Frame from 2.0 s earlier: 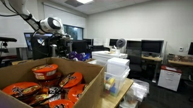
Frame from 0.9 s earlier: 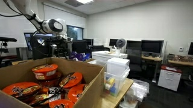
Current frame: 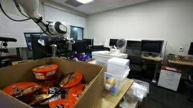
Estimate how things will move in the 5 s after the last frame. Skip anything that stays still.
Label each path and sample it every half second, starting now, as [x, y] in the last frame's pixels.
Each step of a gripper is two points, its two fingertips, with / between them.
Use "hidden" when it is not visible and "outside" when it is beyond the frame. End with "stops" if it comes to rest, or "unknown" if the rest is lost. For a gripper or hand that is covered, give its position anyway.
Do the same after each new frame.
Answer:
red instant noodle bowl: hidden hidden hidden hidden hidden hidden hidden hidden hidden [53, 58] [53, 50]
gripper: [68, 62]/[59, 61] [69, 62]/[61, 62] [70, 64]/[62, 63] [71, 65]/[63, 64] [70, 66]/[62, 66] [69, 67]/[61, 67] [66, 68]/[60, 67] [63, 66]/[57, 66] [61, 62]/[56, 62] [60, 56]/[55, 56] [59, 46]/[54, 47]

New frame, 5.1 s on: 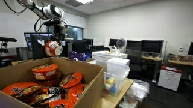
red instant noodle bowl: [53, 49] [53, 43] [47, 43] [42, 45] [41, 49] [44, 52] [47, 53] [49, 54] stops
large cardboard box: [51, 86] [51, 86] [51, 86] [51, 86] [51, 86] [51, 86] [50, 86] [48, 85] [46, 83] stops
gripper: [59, 45]/[54, 46] [58, 39]/[54, 40] [52, 37]/[49, 39] [45, 40]/[43, 42] [45, 43]/[42, 46] [49, 46]/[46, 49] [52, 49]/[49, 51] [53, 51]/[50, 52] stops

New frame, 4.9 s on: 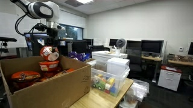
red instant noodle bowl: [49, 53] [48, 54] [47, 54] [47, 54] [47, 54] [47, 53] [48, 51] [49, 49] [50, 49] [50, 53] [50, 56]
gripper: [53, 52]/[50, 51] [51, 53]/[49, 51] [49, 54]/[47, 51] [48, 54]/[47, 51] [48, 54]/[47, 51] [48, 54]/[46, 50] [47, 53]/[46, 49] [48, 50]/[48, 46] [48, 50]/[49, 47] [45, 53]/[47, 50] [45, 56]/[48, 53]

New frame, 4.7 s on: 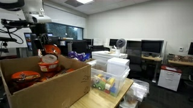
red instant noodle bowl: [49, 54] [50, 58] [51, 62] [50, 68] [41, 80] stops
gripper: [45, 54]/[47, 51] [46, 58]/[49, 55] [47, 60]/[51, 57] [45, 64]/[51, 59] [39, 64]/[48, 60] [39, 55]/[46, 54] [40, 47]/[42, 50] [42, 47]/[40, 50] [46, 50]/[42, 53] [50, 53]/[44, 55] [49, 52]/[43, 54]

